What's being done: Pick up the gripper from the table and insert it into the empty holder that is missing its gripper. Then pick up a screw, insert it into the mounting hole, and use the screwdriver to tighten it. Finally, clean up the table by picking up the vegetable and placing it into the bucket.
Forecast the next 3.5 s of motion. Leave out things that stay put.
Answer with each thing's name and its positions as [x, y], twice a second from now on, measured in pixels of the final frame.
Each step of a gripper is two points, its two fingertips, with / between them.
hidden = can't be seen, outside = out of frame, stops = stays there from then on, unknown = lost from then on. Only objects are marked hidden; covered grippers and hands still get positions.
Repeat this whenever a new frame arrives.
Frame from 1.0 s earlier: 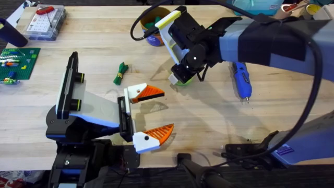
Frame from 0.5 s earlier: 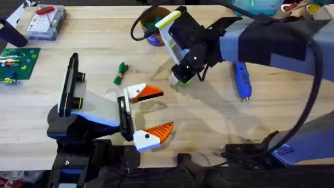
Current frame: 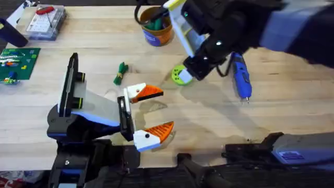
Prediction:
robot's right gripper: [188, 77]/[195, 71] [201, 74]/[209, 70] [194, 70]/[201, 66] [187, 72]/[194, 67] [188, 72]/[195, 68] [190, 73]/[192, 72] [190, 72]/[190, 72] [191, 60]/[191, 60]

